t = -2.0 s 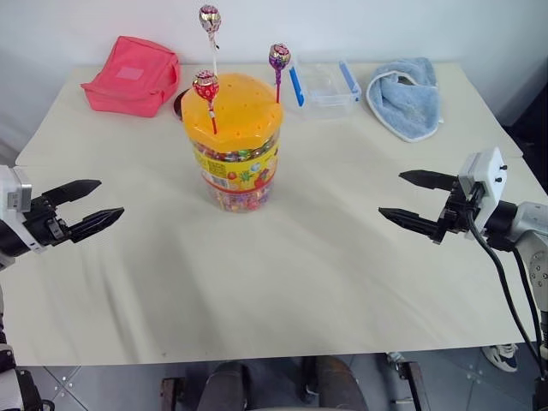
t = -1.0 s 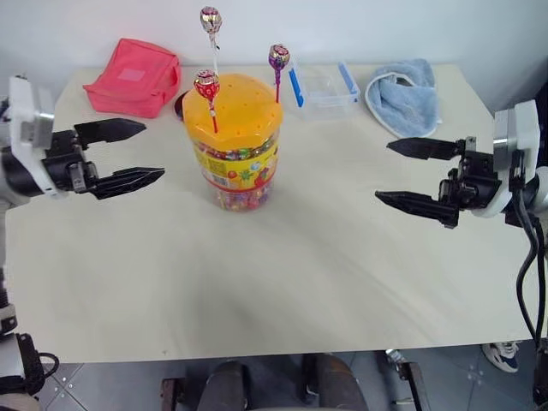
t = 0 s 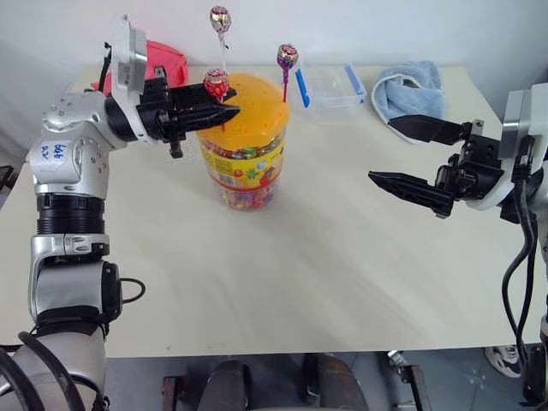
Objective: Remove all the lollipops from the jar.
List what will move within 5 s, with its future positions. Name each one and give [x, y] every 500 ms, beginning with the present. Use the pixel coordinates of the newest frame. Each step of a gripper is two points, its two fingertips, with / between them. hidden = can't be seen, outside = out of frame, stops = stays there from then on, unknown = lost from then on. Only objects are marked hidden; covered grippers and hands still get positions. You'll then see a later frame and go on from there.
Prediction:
red lollipop: [218, 96] [215, 46] [129, 104] [88, 219] [91, 240] [92, 246] hidden hidden hidden hidden [85, 250]
white lollipop: [220, 34] hidden [212, 34] [212, 34] [209, 34] [208, 33] [210, 33] [203, 33] [205, 22] [182, 57] [134, 181]
purple lollipop: [285, 69] [285, 69] [280, 68] [278, 68] [275, 66] [274, 66] [276, 66] [271, 65] [277, 65] [273, 65] [270, 64]
left gripper: [236, 92]/[240, 109] [233, 43]/[236, 52] [145, 103]/[146, 107] [99, 215]/[101, 218] [97, 230]/[102, 235] [106, 123]/[138, 139] [162, 55]/[191, 78] [211, 29]/[238, 51] [219, 22]/[227, 27] [194, 53]/[198, 54] [144, 185]/[148, 187]
right gripper: [387, 123]/[368, 175] [391, 113]/[372, 167] [384, 117]/[377, 174] [361, 127]/[361, 182] [359, 128]/[359, 183] [364, 120]/[361, 175] [379, 114]/[371, 172] [389, 109]/[377, 169] [405, 92]/[385, 149] [400, 88]/[382, 144] [383, 90]/[370, 145]

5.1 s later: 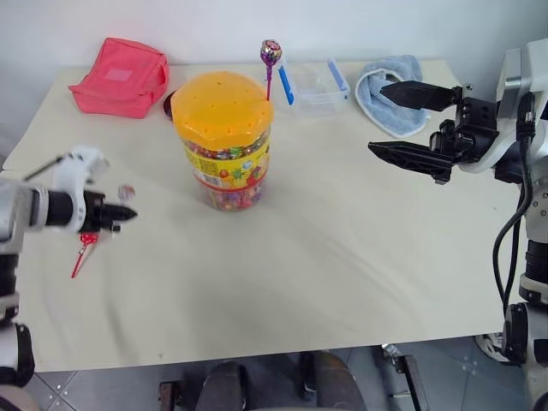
red lollipop: [85, 250] [93, 246] [90, 247] [87, 248] [81, 253] [68, 262] [61, 268] [57, 271] [59, 269] [67, 263] [72, 259]
white lollipop: [125, 205] [103, 259] [130, 237] [140, 231] [133, 234] [122, 240] [115, 244] [111, 246] [113, 245] [120, 240] [125, 237]
purple lollipop: [270, 64] [278, 65] [275, 65] [271, 64] [262, 64] [244, 64] [232, 57] [245, 38] [333, 39] [365, 187] [352, 191]
left gripper: [134, 212]/[138, 214] [114, 265]/[117, 267] [102, 242]/[120, 253] [85, 174]/[123, 191] [104, 125]/[125, 161] [107, 120]/[120, 163] [98, 120]/[115, 163] [83, 122]/[103, 164] [73, 129]/[93, 170] [73, 148]/[91, 187] [68, 154]/[87, 193]
right gripper: [379, 91]/[368, 145] [375, 94]/[366, 149] [379, 94]/[369, 149] [387, 87]/[373, 138] [340, 70]/[320, 106] [269, 60]/[248, 88] [230, 50]/[217, 70] [234, 31]/[232, 38] [324, 36]/[321, 37] [363, 185]/[358, 191] [377, 193]/[357, 205]

